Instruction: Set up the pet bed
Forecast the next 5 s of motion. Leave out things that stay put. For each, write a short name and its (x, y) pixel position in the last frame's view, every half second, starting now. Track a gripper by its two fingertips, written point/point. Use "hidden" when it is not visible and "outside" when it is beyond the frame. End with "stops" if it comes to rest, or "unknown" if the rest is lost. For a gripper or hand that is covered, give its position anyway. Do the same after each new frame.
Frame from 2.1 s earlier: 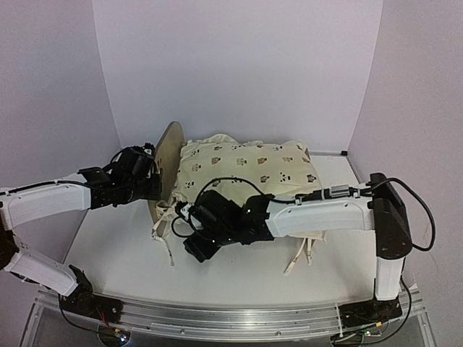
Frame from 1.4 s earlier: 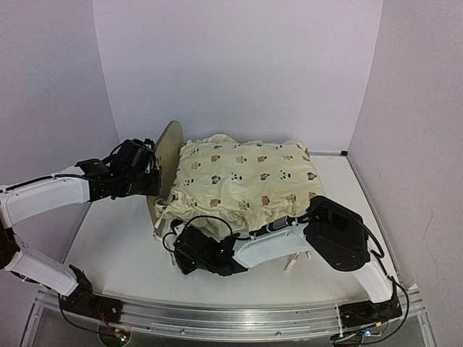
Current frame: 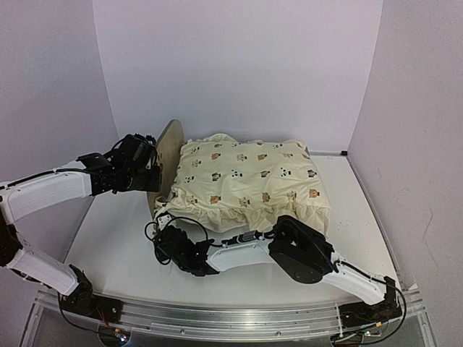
robot's left gripper: (154, 178)/(156, 178) (154, 178)/(157, 178) (154, 180)/(156, 180) (153, 185)/(155, 185) (135, 193)/(156, 192) (135, 219)/(147, 217) (154, 236)/(163, 235) (161, 234)/(169, 232) (163, 239)/(169, 237) (169, 236)/(169, 236) (165, 237)/(165, 237)
robot's right gripper: (157, 237)/(170, 233) (164, 234)/(165, 234) (176, 239)/(176, 239) (173, 254)/(173, 254) (164, 253)/(164, 253) (174, 264)/(174, 264) (171, 263)/(171, 263) (166, 260)/(166, 260) (165, 253)/(165, 253) (163, 253)/(165, 252) (177, 253)/(189, 245)

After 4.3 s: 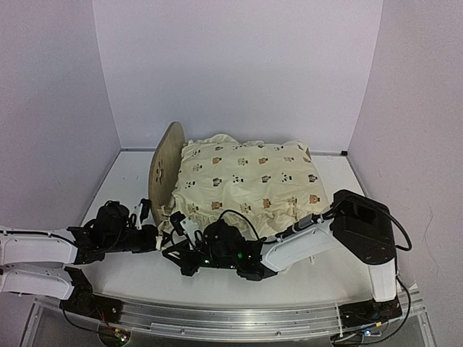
robot's left gripper: (168, 238)/(170, 237) (166, 235)/(166, 235) (163, 239)/(163, 239) (161, 239)/(161, 239) (159, 243)/(159, 243) (157, 239)/(157, 239) (153, 238)/(153, 238) (153, 240)/(153, 240) (156, 246)/(156, 246) stops
robot's right gripper: (164, 253)/(164, 253) (170, 260)/(183, 250) (176, 226)/(183, 222) (178, 218)/(184, 215) (168, 203)/(175, 199) (188, 205)/(195, 202) (187, 210)/(192, 207) (199, 208)/(207, 203) (220, 221)/(233, 214) (223, 250)/(237, 241) (175, 253)/(187, 245)

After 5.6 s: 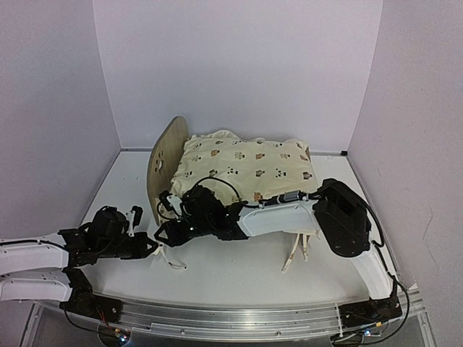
robot's left gripper: (157, 246)/(157, 246) (156, 245)/(156, 245) (151, 225)/(151, 225) (151, 227)/(151, 227) (150, 226)/(150, 226) (150, 225)/(150, 225) (148, 223)/(148, 223) (148, 223)/(148, 223) (146, 220)/(146, 220) (148, 221)/(148, 221) (149, 215)/(149, 215)
robot's right gripper: (156, 237)/(166, 232) (164, 225)/(165, 225) (145, 203)/(145, 203) (174, 226)/(175, 226) (178, 218)/(178, 218) (202, 230)/(220, 217) (177, 250)/(193, 239) (169, 240)/(174, 236) (152, 222)/(152, 222) (180, 222)/(180, 222) (167, 191)/(167, 191)

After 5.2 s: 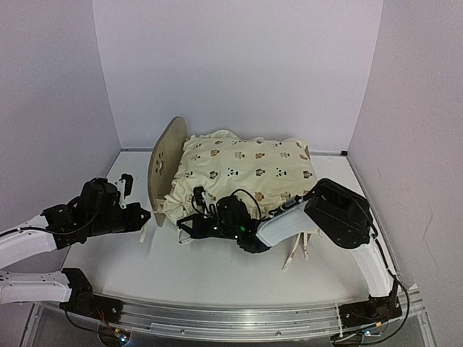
robot's left gripper: (149, 215)/(149, 215) (154, 216)/(154, 216) (166, 217)/(166, 217) (166, 220)/(170, 219) (162, 222)/(170, 220) (147, 232)/(157, 230) (162, 241)/(170, 241) (172, 237)/(180, 237) (175, 225)/(175, 225) (165, 238)/(166, 238) (154, 245)/(165, 248)
robot's right gripper: (179, 222)/(179, 222) (181, 228)/(181, 228) (161, 226)/(161, 226) (166, 229)/(166, 229) (166, 221)/(166, 221) (175, 229)/(175, 229) (175, 220)/(175, 220) (174, 218)/(174, 218) (183, 219)/(183, 219) (197, 226)/(197, 226) (198, 231)/(198, 231)

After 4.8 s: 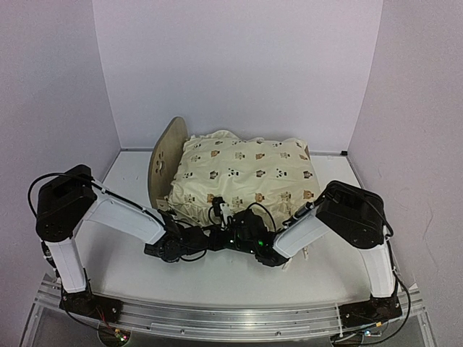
robot's left gripper: (156, 244)/(163, 246) (157, 249)/(171, 251) (152, 254)/(166, 256) (154, 248)/(163, 249) (160, 248)/(160, 248) (167, 239)/(167, 239) (181, 251)/(181, 251) (179, 262)/(188, 263) (164, 258)/(178, 260) (150, 263)/(163, 265) (155, 262)/(156, 263)
robot's right gripper: (198, 231)/(198, 231) (197, 231)/(197, 231) (196, 232)/(196, 232) (195, 231)/(195, 231) (194, 231)/(194, 231) (183, 228)/(183, 228) (179, 229)/(179, 229) stops

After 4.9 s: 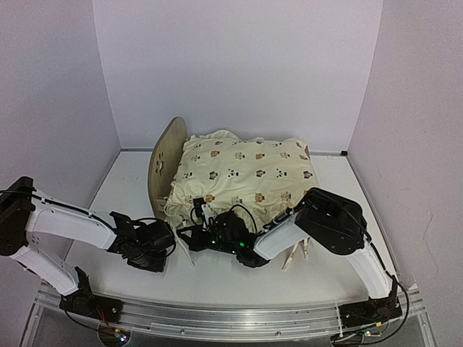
robot's left gripper: (153, 263)/(158, 264) (157, 258)/(157, 258) (158, 249)/(158, 249) (160, 240)/(160, 240) (167, 234)/(167, 234) (170, 226)/(170, 226) (178, 229)/(178, 229) (181, 230)/(181, 230) (184, 233)/(184, 233) stops
robot's right gripper: (180, 232)/(180, 232) (179, 235)/(182, 234) (180, 241)/(188, 239) (179, 240)/(189, 238) (183, 239)/(188, 238) (183, 237)/(183, 237) (181, 237)/(181, 237) (181, 241)/(184, 240) (193, 250)/(200, 246) (195, 234)/(202, 229) (192, 237)/(198, 232)

